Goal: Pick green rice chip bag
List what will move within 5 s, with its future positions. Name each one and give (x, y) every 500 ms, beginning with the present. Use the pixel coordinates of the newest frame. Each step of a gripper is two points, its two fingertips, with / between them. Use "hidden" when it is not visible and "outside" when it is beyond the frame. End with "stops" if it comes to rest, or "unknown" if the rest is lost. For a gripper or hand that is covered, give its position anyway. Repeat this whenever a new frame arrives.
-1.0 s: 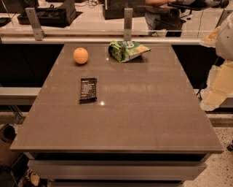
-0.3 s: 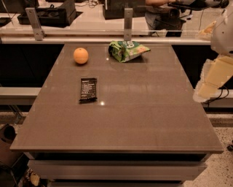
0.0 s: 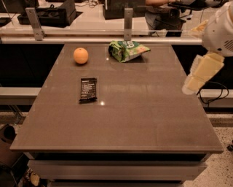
robot gripper: (186, 91)/(189, 33) (165, 79)/(172, 29) (142, 68)/(152, 24) (141, 66)/(150, 23) (138, 63)/(145, 21) (133, 62)/(142, 25) (128, 64)/(138, 30) (125, 65)/(134, 34) (123, 65)/(130, 38) (122, 61)/(128, 41) (122, 58)/(126, 44)

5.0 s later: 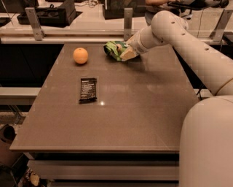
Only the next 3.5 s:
green rice chip bag: (124, 50) (123, 50) (123, 48) (124, 46) (125, 42) (126, 37) (128, 32) (132, 22)
robot gripper: (122, 58)/(126, 44) (122, 56)/(125, 44) (122, 53)/(126, 42) (123, 49)/(126, 39) (124, 45)/(127, 34) (126, 40)/(128, 29) (127, 34)/(130, 23) (131, 25)/(134, 13)

